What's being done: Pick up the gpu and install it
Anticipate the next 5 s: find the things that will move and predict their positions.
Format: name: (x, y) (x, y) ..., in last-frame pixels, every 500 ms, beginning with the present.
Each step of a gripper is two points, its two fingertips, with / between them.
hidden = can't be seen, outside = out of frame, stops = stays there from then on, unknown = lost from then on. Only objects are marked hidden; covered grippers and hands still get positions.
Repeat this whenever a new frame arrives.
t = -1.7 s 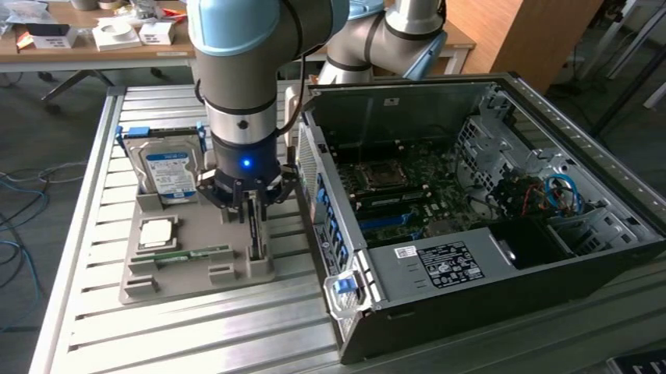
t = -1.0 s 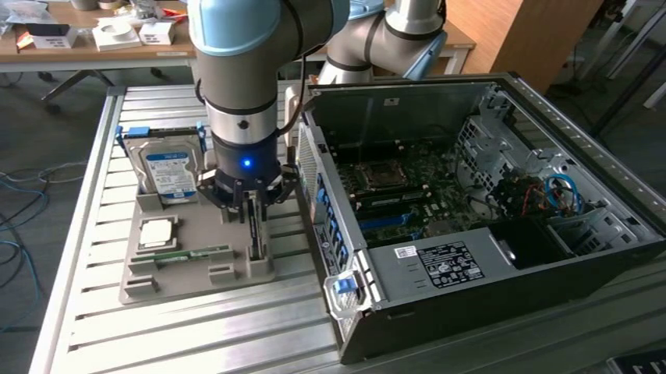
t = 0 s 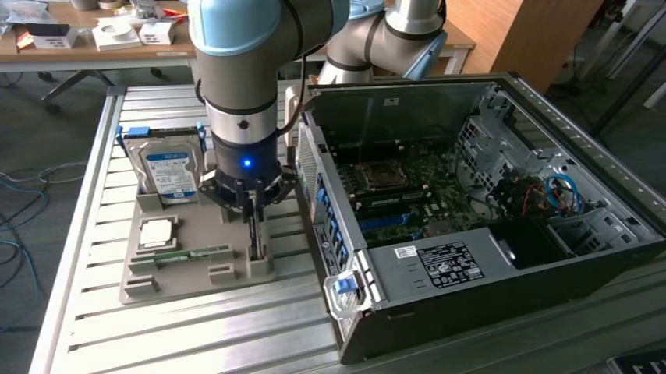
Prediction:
graphics card: (253, 220) (253, 220) (253, 220) (253, 220) (253, 219) (253, 216) (252, 210) (251, 205) (251, 199) (249, 190) (248, 180)
gripper: (262, 219)/(248, 220) (261, 219)/(250, 220) (261, 219)/(250, 220) (261, 219)/(250, 220) (261, 219)/(250, 220) (260, 215)/(249, 217) (260, 211)/(249, 212) (259, 205)/(248, 206) (258, 196)/(247, 197) (257, 186)/(245, 187) (256, 175)/(244, 176)

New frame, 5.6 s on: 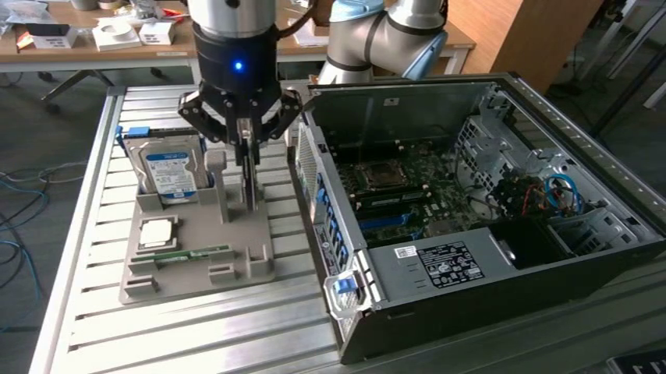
graphics card: (248, 168) (247, 158) (247, 149) (246, 139) (245, 131) (244, 123) (244, 117) (251, 113) (264, 112) (276, 111) (289, 109)
gripper: (255, 162)/(242, 163) (254, 153)/(241, 154) (253, 142)/(240, 143) (252, 131)/(239, 132) (252, 123)/(237, 124) (251, 117)/(237, 118) (251, 111)/(236, 111) (250, 106)/(235, 107) (253, 106)/(238, 106) (264, 105)/(250, 105) (290, 102)/(275, 103)

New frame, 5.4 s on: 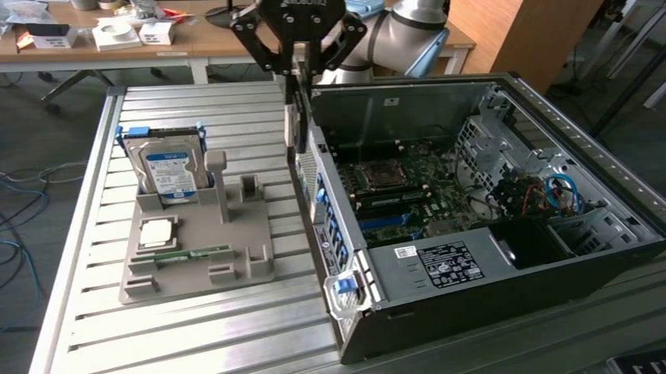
graphics card: (299, 108) (317, 107) (336, 105) (352, 104) (367, 104) (381, 103) (395, 102) (409, 101) (422, 100) (435, 98) (447, 98)
gripper: (304, 101)/(290, 102) (321, 100)/(308, 100) (339, 98)/(326, 99) (356, 97)/(343, 97) (371, 95)/(359, 96) (383, 94)/(371, 95) (395, 93)/(383, 94) (409, 92)/(397, 93) (422, 91)/(410, 91) (435, 90)/(424, 90) (448, 89)/(437, 89)

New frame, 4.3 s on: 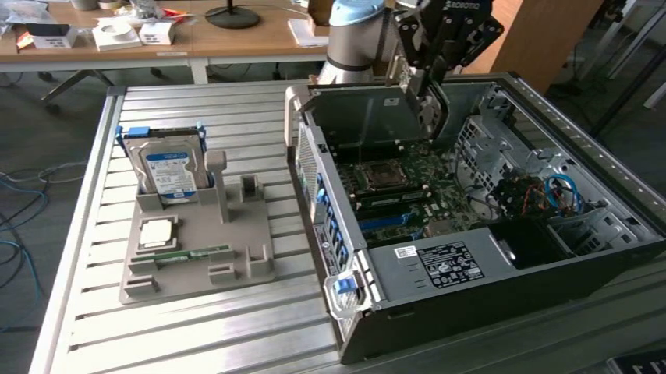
graphics card: (430, 99) (442, 98) (454, 97) (461, 96) (468, 96) stops
gripper: (430, 90)/(418, 91) (443, 89)/(432, 89) (454, 88)/(443, 88) (464, 87)/(453, 88) (472, 86)/(461, 87) stops

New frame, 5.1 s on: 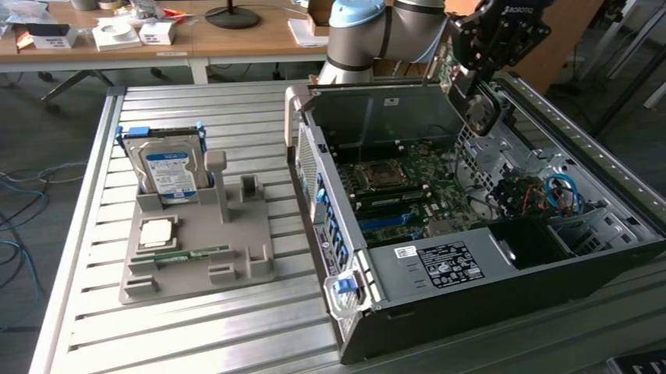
graphics card: (470, 97) (468, 97) (466, 96) (464, 95) (463, 95) (461, 95) (459, 95) (458, 95) stops

